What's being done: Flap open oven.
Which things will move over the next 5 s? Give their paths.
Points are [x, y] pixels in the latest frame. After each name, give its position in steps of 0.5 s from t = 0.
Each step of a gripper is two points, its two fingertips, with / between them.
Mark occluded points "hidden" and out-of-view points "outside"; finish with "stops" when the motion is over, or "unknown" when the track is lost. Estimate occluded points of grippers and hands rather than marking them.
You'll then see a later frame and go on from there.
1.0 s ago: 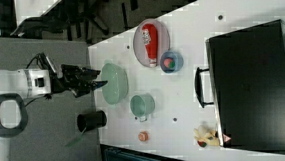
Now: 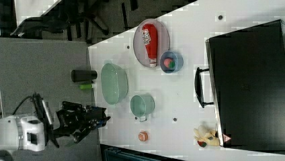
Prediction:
oven door with black handle: [212, 87] [212, 87] [212, 87] [212, 87] [212, 87] [212, 87] [212, 87] [205, 86] [202, 86] stops
black robot gripper: [110, 117]/[106, 109] [135, 110]/[131, 105] [160, 102]/[156, 101] [183, 95]/[180, 97] [193, 93]/[189, 94] [202, 91]/[198, 92] [209, 89]/[205, 90] [199, 88]/[196, 89] [193, 88]/[190, 89] [193, 90]/[190, 91] [182, 87]/[180, 86]

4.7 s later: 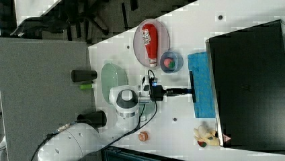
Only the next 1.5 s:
black robot gripper: [193, 91]/[191, 92] [173, 84]/[171, 82] [152, 81]/[150, 78] [134, 89]/[131, 86]

